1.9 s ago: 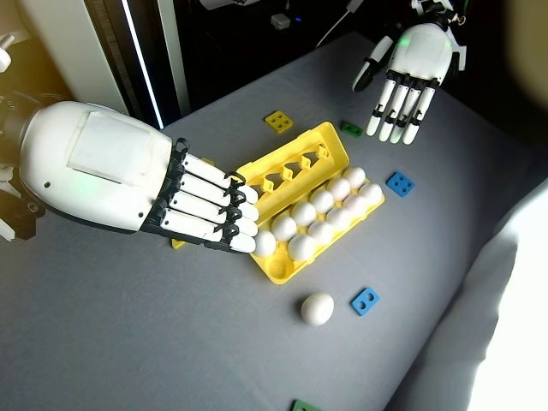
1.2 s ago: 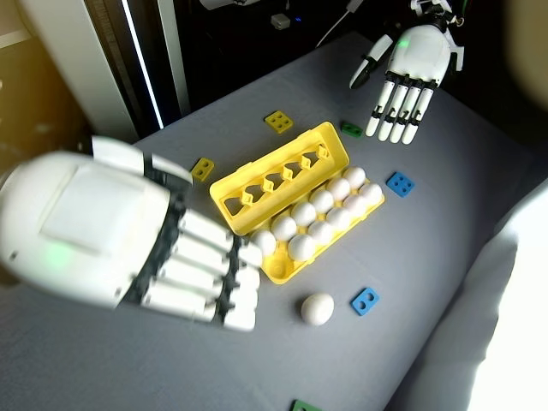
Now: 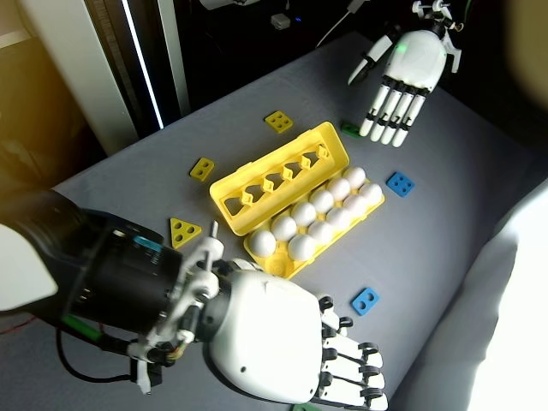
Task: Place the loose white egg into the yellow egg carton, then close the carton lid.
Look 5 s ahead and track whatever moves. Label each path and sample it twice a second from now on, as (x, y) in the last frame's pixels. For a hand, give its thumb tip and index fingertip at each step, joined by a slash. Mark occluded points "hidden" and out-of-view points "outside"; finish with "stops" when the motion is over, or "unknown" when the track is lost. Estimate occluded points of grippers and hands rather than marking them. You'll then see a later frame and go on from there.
left robot hand: (301, 306)/(351, 323) (312, 305)/(355, 313) (323, 302)/(363, 303) (332, 298)/(374, 296) (332, 300)/(375, 299) (332, 303)/(376, 303) (330, 304)/(375, 304) (325, 302)/(368, 301) (317, 307)/(358, 309) (310, 314)/(350, 316) (306, 306)/(346, 307)
right robot hand: (348, 84)/(361, 134) (343, 73)/(350, 126) (337, 65)/(339, 119) (331, 63)/(332, 117) stops

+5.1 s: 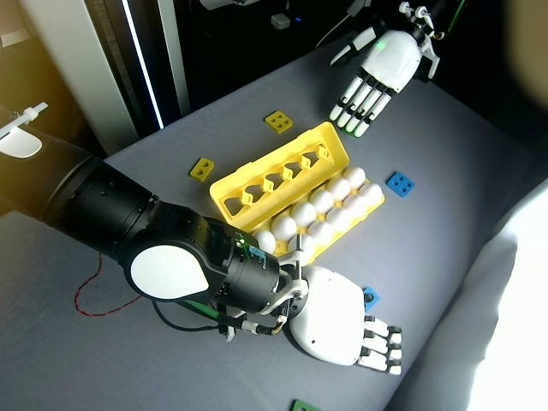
left robot hand: (306, 303)/(346, 304) (304, 305)/(341, 306) (302, 307)/(336, 308) (302, 307)/(335, 308) (302, 307)/(335, 309) (302, 304)/(338, 306) (299, 292)/(336, 295) (286, 275)/(321, 280) (272, 259)/(307, 266) (268, 254)/(305, 261) (274, 234)/(326, 263)

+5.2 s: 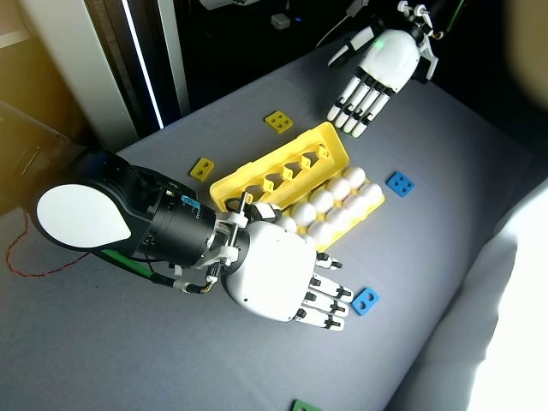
yellow egg carton: (297, 203) (297, 203) (297, 203) (297, 203) (297, 203) (302, 203) (309, 207) (317, 220) stops
left robot hand: (279, 221)/(341, 265) (261, 195)/(329, 233) (195, 159)/(271, 186) (141, 153)/(236, 207) (138, 156)/(230, 219) (140, 155)/(232, 216) (142, 154)/(236, 214) (144, 152)/(240, 215) stops
right robot hand: (328, 66)/(329, 120) (325, 66)/(325, 120) (318, 67)/(318, 121) (311, 73)/(312, 127) (309, 79)/(309, 130) (313, 80)/(314, 133) (320, 81)/(323, 136) (326, 92)/(333, 146) (323, 100)/(330, 154) (338, 67)/(346, 119) (352, 41)/(363, 91)

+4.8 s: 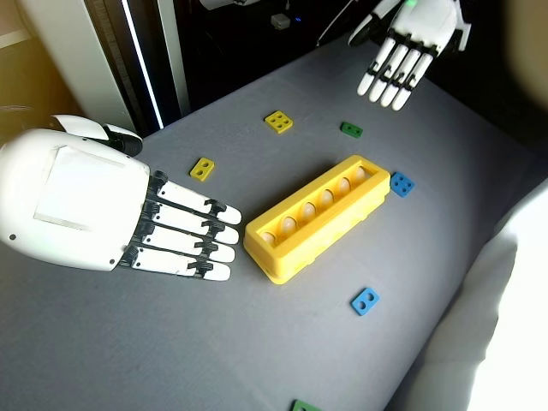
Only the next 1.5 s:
right robot hand: (349, 45)/(360, 94) (353, 39)/(365, 89) (346, 49)/(359, 101) (342, 53)/(356, 106)

